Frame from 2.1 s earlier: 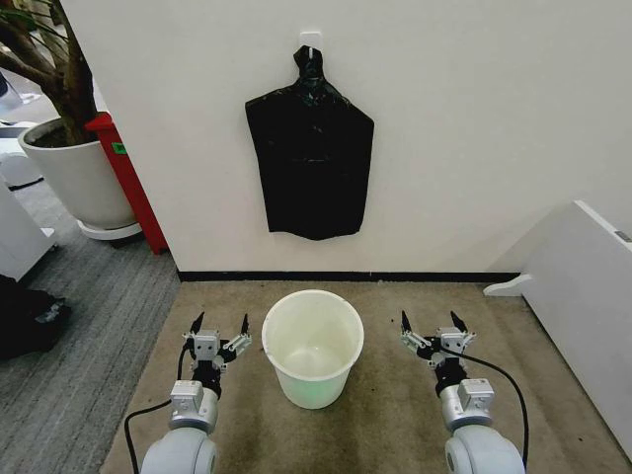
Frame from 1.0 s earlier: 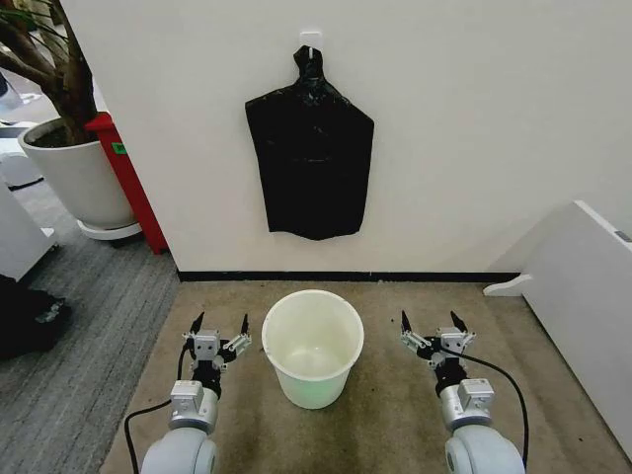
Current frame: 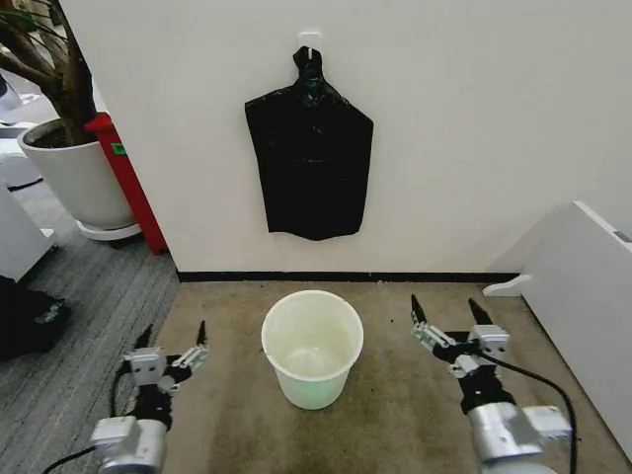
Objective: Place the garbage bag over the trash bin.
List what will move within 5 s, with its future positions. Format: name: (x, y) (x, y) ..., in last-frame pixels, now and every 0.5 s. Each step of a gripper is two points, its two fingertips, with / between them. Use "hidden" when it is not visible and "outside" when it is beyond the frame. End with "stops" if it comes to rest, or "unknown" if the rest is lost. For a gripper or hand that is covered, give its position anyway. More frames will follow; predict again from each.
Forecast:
robot's left gripper: (147, 328)/(197, 323) (106, 337)/(166, 329) (111, 340)/(168, 333) (118, 334)/(173, 328) (101, 338)/(159, 331) (80, 343)/(142, 334) (68, 344)/(133, 335) (69, 344)/(134, 335) (69, 344)/(134, 335) (69, 344)/(134, 335) (76, 344)/(140, 335)
robot's right gripper: (465, 296)/(417, 295) (460, 298)/(415, 297) (462, 295)/(418, 293) (427, 255)/(403, 242) (368, 205)/(362, 177) (330, 165)/(326, 130) (324, 132)/(317, 95) (319, 110)/(310, 73) (325, 105)/(316, 71) (320, 96)/(316, 83) (320, 89)/(320, 89)

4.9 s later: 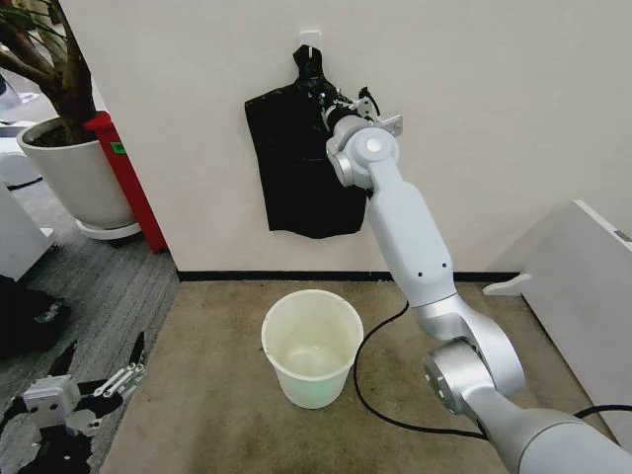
robot's left gripper: (72, 344)/(136, 335) (80, 345)/(143, 335) (86, 346)/(148, 336) (87, 345)/(149, 336) stops
robot's right gripper: (320, 90)/(320, 89) (317, 115)/(317, 115) (294, 135)/(294, 134) (320, 99)/(317, 89) (332, 113)/(323, 81) (332, 111)/(320, 70) (328, 110)/(315, 69) (325, 107)/(312, 71) (322, 95)/(317, 80) (317, 91)/(316, 91) (307, 97)/(307, 97)

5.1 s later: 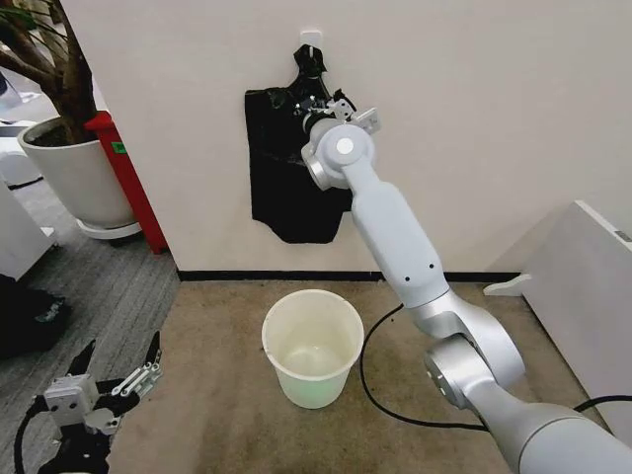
black garbage bag: (302, 156) (305, 158) (308, 160) (311, 164) (312, 166) (313, 168) stops
robot's left gripper: (91, 344)/(152, 335) (91, 343)/(152, 334) (92, 343)/(153, 334) (94, 341)/(155, 333) (100, 337)/(160, 329) (101, 336)/(161, 328) (102, 336)/(162, 328) (104, 330)/(163, 323) (105, 307)/(162, 303) (130, 255)/(182, 257) (140, 214)/(192, 223)
robot's right gripper: (303, 102)/(303, 102) (291, 118)/(291, 117) (283, 132)/(283, 132) (305, 174)/(305, 174) (323, 225)/(323, 225) (323, 271)/(323, 271) (325, 237)/(325, 237) (320, 244)/(320, 244) (320, 232)/(320, 232) stops

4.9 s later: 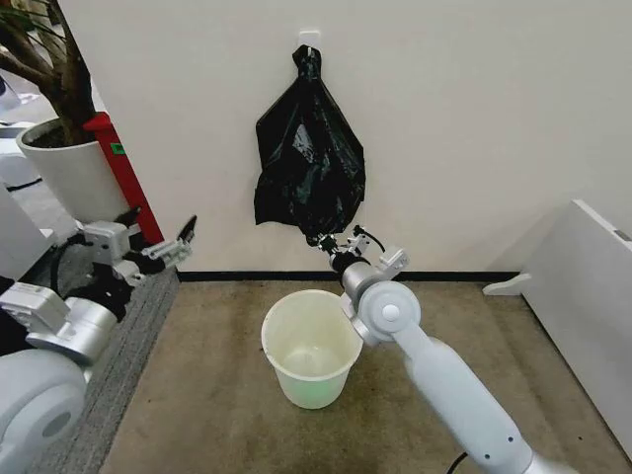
robot's left gripper: (138, 210)/(191, 218) (143, 210)/(194, 220) (156, 187)/(204, 199) (207, 182)/(248, 192) (255, 136)/(296, 144) (289, 164)/(327, 171) (303, 172)/(327, 177) (321, 174)/(326, 175) (288, 141)/(289, 141) (274, 131)/(274, 131) (273, 136)/(273, 136)
robot's right gripper: (317, 231)/(317, 231) (315, 231)/(315, 231) (316, 229)/(316, 229) (322, 227)/(321, 227) (325, 222)/(325, 222) (326, 221)/(326, 220) (332, 223)/(332, 222) (336, 224)/(335, 224) (343, 223)/(343, 223) (359, 225)/(353, 222) (374, 158)/(346, 149)

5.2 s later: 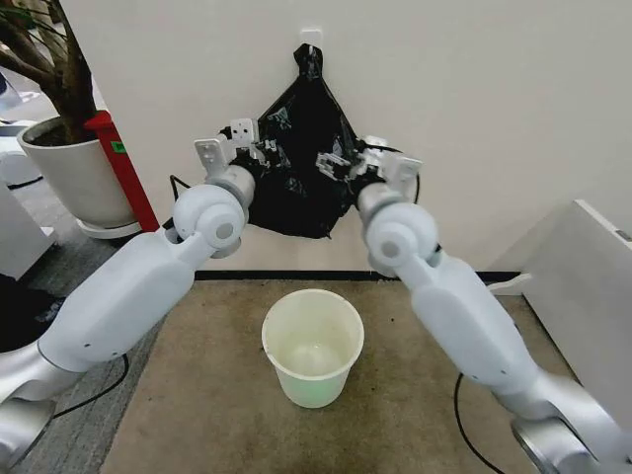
black garbage bag: (302, 175) (302, 175) (302, 175) (302, 175) (299, 177) (297, 186) (297, 214) (307, 198) (335, 178) (320, 248) (313, 275)
robot's left gripper: (273, 135)/(274, 135) (274, 133)/(274, 133) (275, 129)/(275, 129) (273, 131)/(273, 131) (253, 140)/(253, 140) (245, 138)/(245, 138) (242, 202)/(242, 202) (245, 134)/(245, 134) (280, 134)/(280, 134) (279, 204)/(280, 204) (275, 242)/(275, 242)
robot's right gripper: (362, 157)/(326, 147) (348, 149)/(309, 142) (352, 160)/(315, 157) (346, 158)/(329, 156) (354, 150)/(354, 150) (357, 136)/(356, 136) (355, 198)/(355, 198) (399, 109)/(399, 109) (421, 77)/(421, 77) (372, 171)/(372, 171) (352, 219)/(351, 219)

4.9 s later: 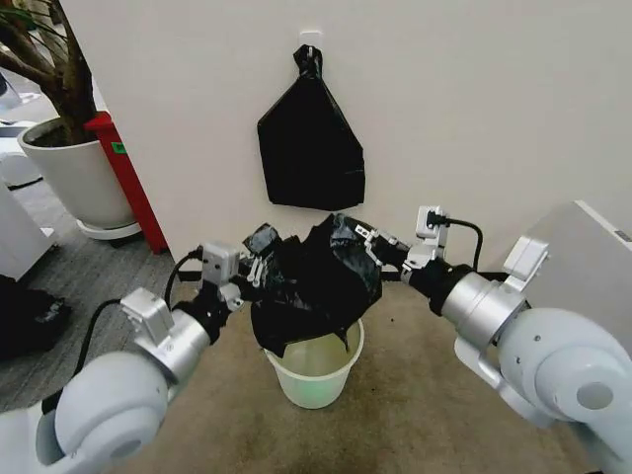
black garbage bag: (313, 280) (315, 254) (303, 274) (293, 299) (306, 296) (317, 294) (319, 295) (320, 296) (315, 293) (311, 290) (308, 288)
robot's left gripper: (275, 241)/(276, 241) (258, 193)/(258, 193) (234, 233)/(234, 233) (226, 241)/(226, 241) (251, 220)/(251, 220) (300, 210)/(300, 211) (276, 234)/(276, 234) (275, 229)/(275, 229) (273, 227)/(273, 228) (273, 223)/(273, 223) (272, 222)/(272, 222)
robot's right gripper: (350, 220)/(349, 220) (366, 150)/(366, 150) (316, 214)/(315, 214) (329, 251)/(329, 251) (352, 234)/(352, 234) (380, 231)/(379, 231) (393, 260)/(392, 260) (414, 291)/(396, 279) (410, 309)/(379, 287) (402, 314)/(374, 290) (380, 298)/(360, 272)

